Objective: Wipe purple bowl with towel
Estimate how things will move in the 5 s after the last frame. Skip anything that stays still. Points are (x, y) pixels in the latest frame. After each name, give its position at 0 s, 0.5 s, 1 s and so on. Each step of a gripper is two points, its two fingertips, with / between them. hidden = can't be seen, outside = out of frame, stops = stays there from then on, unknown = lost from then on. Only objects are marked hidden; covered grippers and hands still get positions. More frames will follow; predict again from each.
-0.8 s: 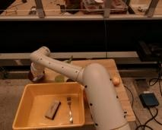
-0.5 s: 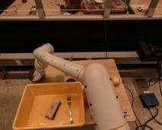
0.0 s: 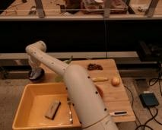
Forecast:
robot's right gripper: (35, 68)/(34, 69) (26, 70)/(25, 71) (28, 75)/(27, 75) (40, 76)/(39, 76) (42, 71)/(41, 71) (33, 69)/(32, 70) (29, 75)/(28, 75) (36, 76)/(35, 77) (40, 71)/(40, 72) (35, 69)/(34, 69) (28, 71)/(27, 72)

